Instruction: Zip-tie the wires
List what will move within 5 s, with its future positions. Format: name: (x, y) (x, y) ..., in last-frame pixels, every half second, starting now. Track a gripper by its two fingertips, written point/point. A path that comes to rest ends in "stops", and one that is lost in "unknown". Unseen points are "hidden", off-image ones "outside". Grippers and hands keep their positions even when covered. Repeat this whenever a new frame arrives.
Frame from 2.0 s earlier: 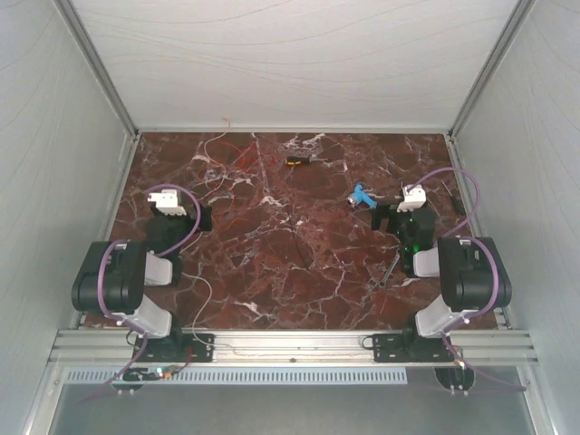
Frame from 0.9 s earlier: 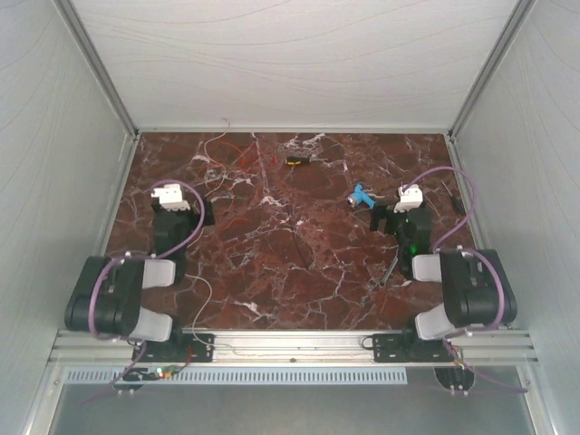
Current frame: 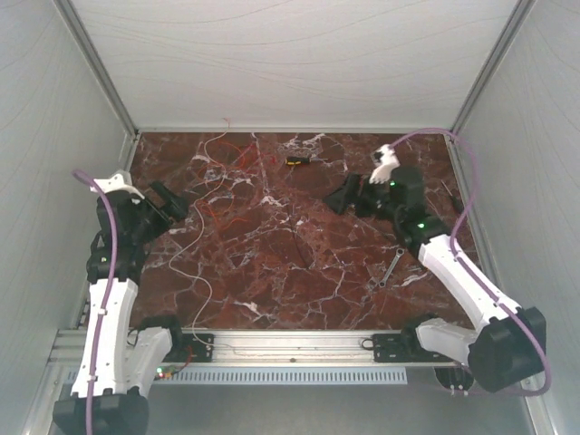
black zip tie: (296, 238) (297, 238) (302, 237) (306, 236) (322, 221) (340, 209) (345, 210) stops
white wire: (198, 237) (198, 237) (198, 237) (198, 237) (198, 237) (198, 237) (198, 237) (198, 237) (198, 237) (200, 236) (221, 207)
robot's left gripper: (162, 218)/(188, 200) (174, 236)/(198, 220) (173, 235)/(197, 220) (173, 235)/(197, 220) (172, 235)/(197, 220) (172, 235)/(197, 220) (173, 235)/(197, 220) (173, 239)/(198, 222) (166, 239)/(191, 221) (165, 239)/(191, 221) (180, 228)/(203, 212)
robot's right gripper: (324, 199)/(348, 198) (296, 252)/(315, 246) (298, 256)/(305, 253) (304, 253)/(305, 253) (334, 231)/(335, 230) (351, 224)/(352, 223) (340, 234)/(356, 220) (270, 239)/(292, 230) (208, 303)/(224, 289) (200, 290)/(201, 289) (219, 207)/(220, 206)

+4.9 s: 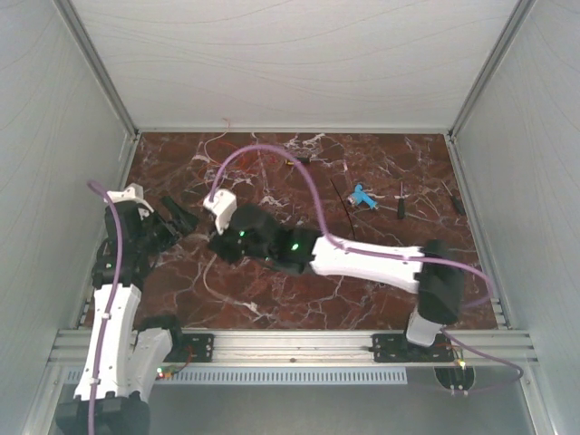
white wire: (212, 227) (245, 158) (246, 133) (257, 117) (268, 101) (257, 64) (263, 59) (298, 50) (298, 80) (290, 62) (290, 98)
orange wire: (228, 186) (236, 188) (241, 190) (243, 182) (245, 173) (233, 159) (231, 157) (214, 214) (214, 214) (217, 210) (215, 218)
red wire: (245, 161) (247, 162) (252, 164) (253, 161) (255, 158) (241, 154) (238, 154) (216, 175) (216, 174) (216, 170) (221, 184)
robot's left gripper: (173, 234)/(198, 218) (193, 205)/(213, 196) (224, 182)/(247, 185) (249, 161)/(258, 163) (237, 84)/(237, 84) outside outside (122, 13)/(146, 14) (149, 33)/(149, 33) outside outside
robot's right gripper: (209, 245)/(210, 244) (257, 122)/(258, 121) (257, 72)/(259, 71) (256, 67)/(258, 67) (300, 65)/(302, 65) (333, 72)/(335, 72) (348, 90)/(349, 90) (449, 71)/(450, 71) (438, 84)/(439, 85) (420, 90)/(421, 90) (413, 109)/(415, 110)

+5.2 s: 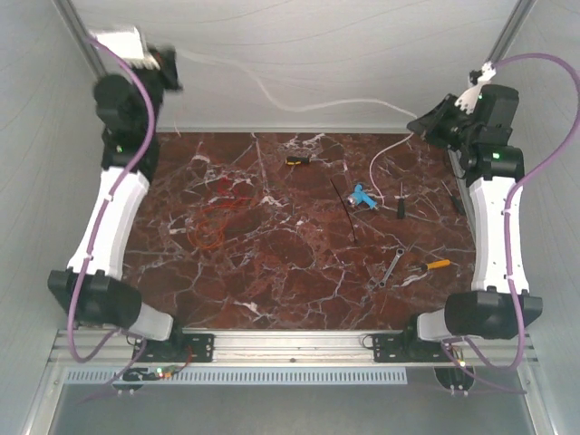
white wire: (290, 109) (286, 192) (285, 268) stops
robot's left gripper: (173, 46)/(174, 46) (196, 175)/(196, 175) (204, 245)/(205, 245) (215, 271)/(216, 271) (216, 273)/(216, 273) (209, 273)/(217, 259) (194, 272)/(211, 246) (169, 228)/(195, 210) (163, 248)/(190, 233) (149, 254)/(175, 233) (149, 253)/(175, 233)
robot's right gripper: (408, 125)/(409, 126) (377, 210)/(378, 210) (388, 252)/(390, 252) (385, 269)/(387, 270) (379, 265)/(381, 266) (382, 259)/(391, 267) (364, 239)/(385, 251) (332, 214)/(355, 216) (248, 239)/(263, 221) (210, 237)/(225, 225) (208, 231)/(218, 224)

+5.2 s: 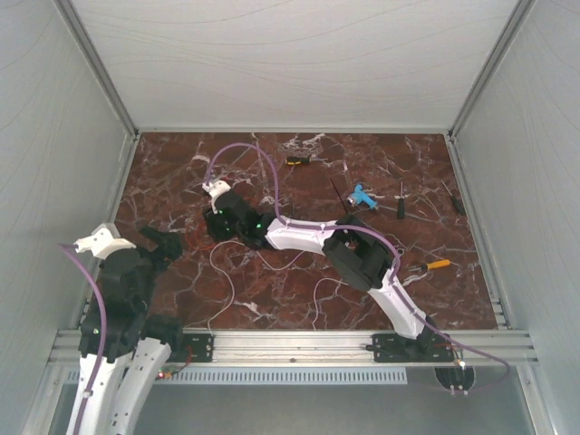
orange wire: (214, 221) (209, 214) (204, 208) (211, 189) (219, 169) (230, 162) (237, 161) (231, 160) (225, 157) (221, 129) (207, 82)
red wire: (227, 193) (227, 193) (227, 193) (227, 193) (227, 193) (227, 193) (227, 193) (227, 193) (227, 192) (218, 184) (195, 169)
robot's left gripper: (149, 253)/(175, 233) (149, 253)/(175, 233) (150, 251)/(177, 232) (170, 213)/(199, 199) (183, 186)/(210, 174) (196, 205)/(221, 195) (202, 203)/(223, 197) (204, 187)/(221, 183) (217, 181)/(217, 181) (195, 136)/(196, 136) (139, 32)/(139, 32)
robot's right gripper: (209, 231)/(218, 226) (215, 228)/(216, 228) (186, 183)/(187, 182) (196, 110)/(198, 109) (225, 74)/(227, 73) (260, 48)/(261, 47) (267, 48)/(269, 48) (272, 45)/(274, 45) (279, 36)/(280, 36) (291, 38)/(293, 38) (323, 41)/(324, 41)

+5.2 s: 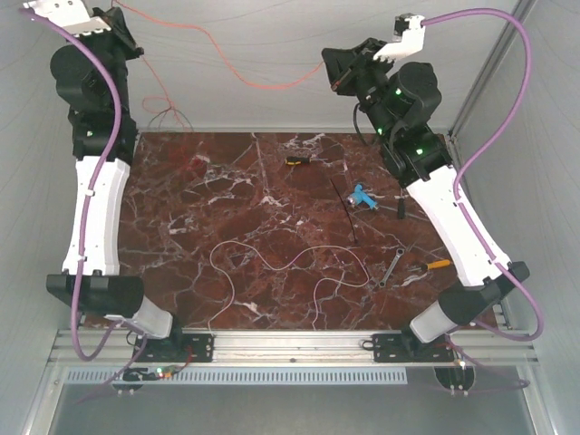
orange wire: (201, 63) (209, 79) (215, 50) (229, 71) (184, 132) (166, 178) stops
robot's left gripper: (121, 10)/(122, 10) (175, 85)/(176, 85) outside (141, 46)/(143, 45) (142, 90)/(145, 89) (149, 95)/(150, 95) (137, 113)/(159, 104) (149, 182)/(162, 175) (155, 179)/(164, 175) (159, 179)/(164, 177) (166, 182)/(167, 182)
robot's right gripper: (325, 50)/(326, 50) (344, 60)/(345, 60) (397, 44)/(398, 45) (413, 52)/(414, 53) (429, 53)/(430, 54) (430, 82)/(431, 82) (342, 134)/(352, 132) (328, 171)/(338, 171) (325, 181)/(335, 180) (323, 183)/(332, 183) (323, 185)/(333, 185)

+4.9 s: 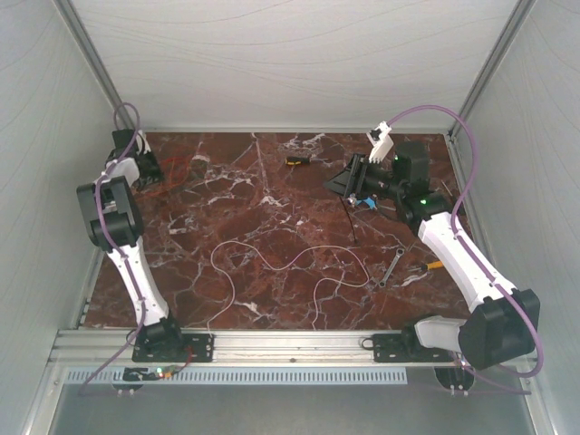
orange wire: (162, 181) (162, 181) (162, 181) (162, 181) (162, 181) (162, 181) (156, 168) (159, 120) (195, 90) (233, 112) (212, 107)
robot's left gripper: (165, 180)/(165, 180) (163, 152)/(167, 151) (168, 166)/(182, 163) (178, 176)/(186, 174) (174, 169)/(179, 168) (176, 172)/(181, 171) (174, 168)/(175, 168) (127, 47)/(128, 47) outside (218, 19)/(218, 19) (201, 18)/(202, 18)
robot's right gripper: (323, 185)/(333, 184) (323, 187)/(334, 187) (324, 190)/(335, 189) (327, 194)/(338, 193) (327, 196)/(339, 195) (327, 197)/(339, 195) (327, 197)/(339, 195) (317, 187)/(328, 185) (280, 168)/(298, 145) (259, 211)/(274, 180) (225, 204)/(240, 173)

